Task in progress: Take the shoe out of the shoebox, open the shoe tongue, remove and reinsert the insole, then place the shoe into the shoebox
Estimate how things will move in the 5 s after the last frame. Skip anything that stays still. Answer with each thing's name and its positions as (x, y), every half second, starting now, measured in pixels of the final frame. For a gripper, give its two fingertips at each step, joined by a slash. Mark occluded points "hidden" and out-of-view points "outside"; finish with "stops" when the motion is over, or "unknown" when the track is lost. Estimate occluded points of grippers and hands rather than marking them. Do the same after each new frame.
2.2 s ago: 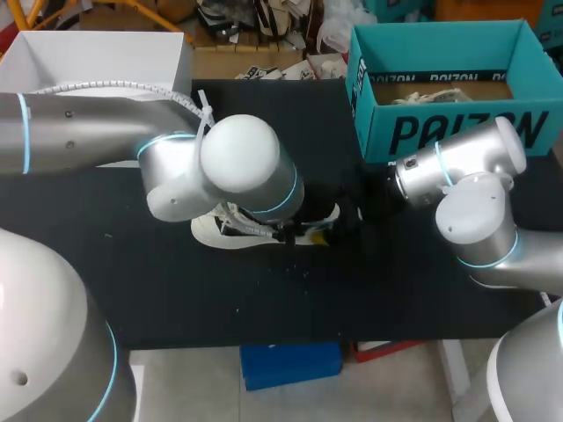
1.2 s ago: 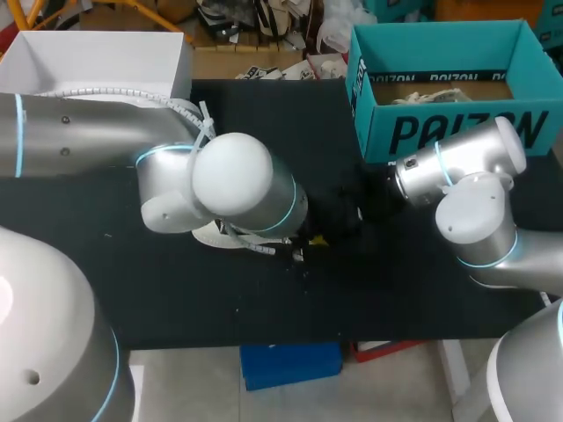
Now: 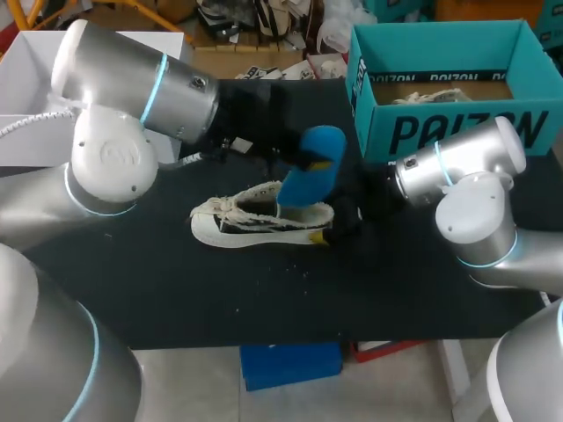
blue and white insole: (311, 170) (313, 158) (311, 138) (309, 138) (306, 97) (304, 66) (303, 74) (303, 78) stops
robot's left gripper: (331, 159)/(331, 163) (325, 144)/(325, 147) (327, 114)/(327, 117) (327, 120)/(326, 123) (325, 68)/(325, 71) (321, 36)/(320, 39) (315, 45)/(315, 48) stops
robot's right gripper: (308, 238)/(308, 210) (308, 238)/(308, 210) (308, 238)/(308, 210) (308, 238)/(308, 210) (308, 238)/(308, 210) (308, 238)/(308, 210) (308, 238)/(308, 210) (317, 229)/(312, 195) (322, 220)/(312, 188) (314, 222)/(306, 188) (308, 223)/(301, 189)

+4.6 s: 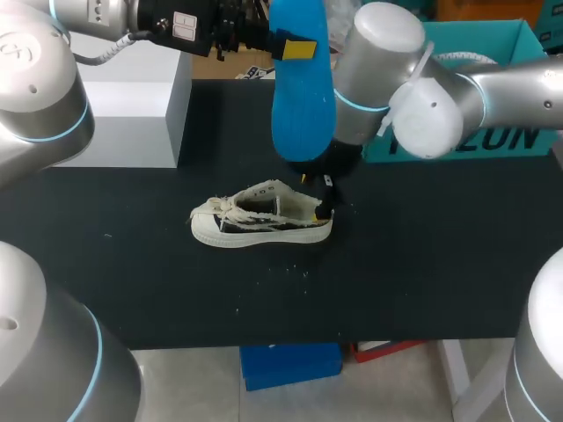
robot's right gripper: (313, 221)/(305, 188) (308, 223)/(301, 190) (301, 222)/(295, 188) (304, 227)/(299, 190) (306, 231)/(303, 196) (310, 237)/(307, 202) (317, 238)/(313, 203) (330, 211)/(323, 175) (315, 196)/(302, 162) (298, 200)/(284, 168) (289, 209)/(275, 177)

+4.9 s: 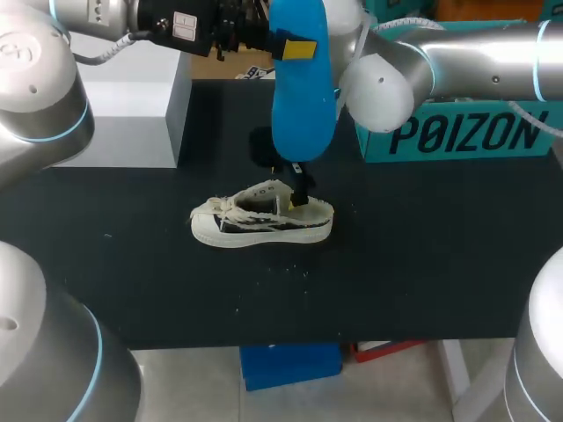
black and white canvas shoe: (262, 217) (262, 217) (262, 217) (262, 217) (266, 213) (293, 193) (292, 185) (282, 174) (279, 184) (279, 187) (283, 190)
robot's right gripper: (291, 208)/(277, 176) (284, 212)/(272, 180) (272, 211)/(268, 199) (269, 205)/(269, 204) (269, 203)/(268, 202) (298, 177)/(298, 176) (299, 170)/(300, 169) (290, 160)/(292, 159) (285, 177)/(286, 177) (286, 180)/(288, 180) (292, 184)/(293, 184)

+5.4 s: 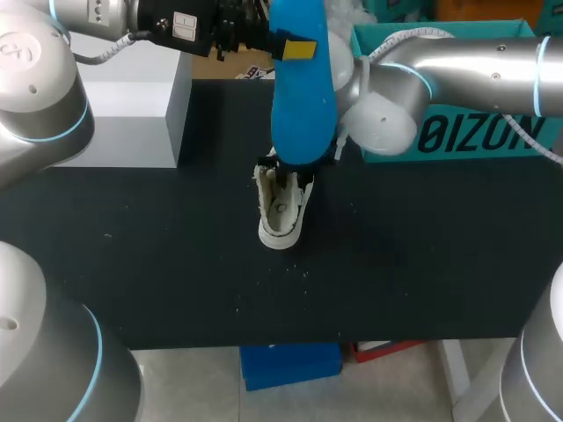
blue and white insole: (304, 80) (303, 79) (303, 79) (307, 86) (311, 93) (313, 107) (314, 133) (307, 164) (288, 201) (274, 228) (246, 230)
robot's left gripper: (315, 46)/(314, 49) (315, 46)/(314, 49) (315, 46)/(314, 49) (315, 46)/(314, 49) (315, 46)/(314, 49) (340, 108)/(340, 112) (340, 112)/(339, 117) (322, 166)/(322, 172) (305, 204)/(305, 209) (291, 243)/(290, 248) (258, 244)/(258, 249)
robot's right gripper: (285, 184)/(297, 185) (283, 151)/(321, 162) (298, 147)/(331, 161) (316, 131)/(338, 154) (320, 130)/(334, 155) stops

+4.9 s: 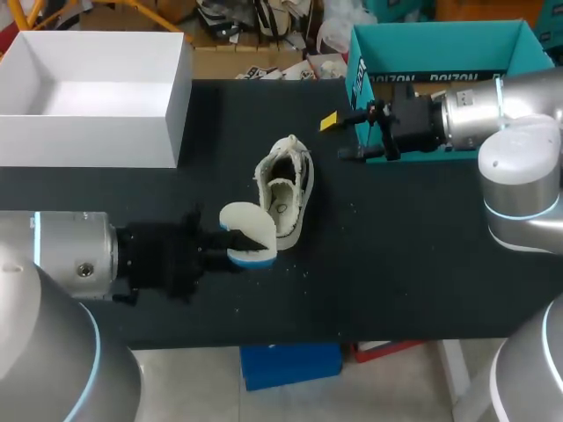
blue and white insole: (249, 234) (237, 215) (245, 208) (260, 207) (266, 192) (273, 177) (277, 169) stops
robot's left gripper: (264, 246)/(263, 251) (251, 234)/(251, 237) (260, 225)/(260, 229) (274, 237)/(273, 240) (272, 225)/(272, 227) (281, 202)/(280, 204) (285, 198)/(285, 200) stops
robot's right gripper: (321, 128)/(336, 153) (321, 128)/(336, 153) (321, 128)/(336, 153) (321, 128)/(336, 153) (321, 128)/(336, 153) (321, 128)/(336, 153) (310, 131)/(322, 155) (292, 149)/(300, 173) (280, 152)/(287, 171) (280, 151)/(282, 157) (278, 155)/(278, 156)

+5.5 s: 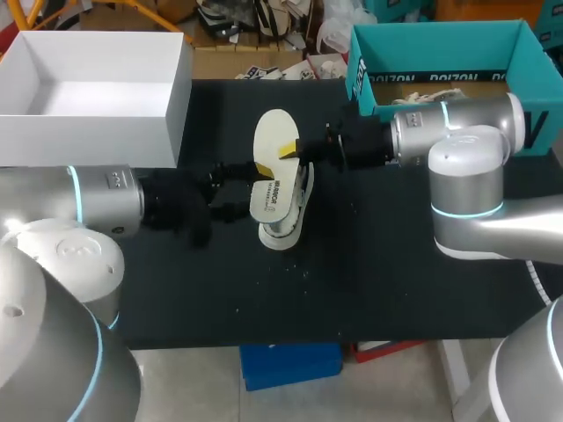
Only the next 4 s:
robot's left gripper: (272, 177)/(256, 206) (260, 165)/(233, 198) (270, 170)/(236, 204) (291, 173)/(245, 189) (289, 172)/(238, 184) (295, 184)/(243, 190) (284, 168)/(234, 167) (286, 132)/(237, 133) (279, 102)/(232, 104)

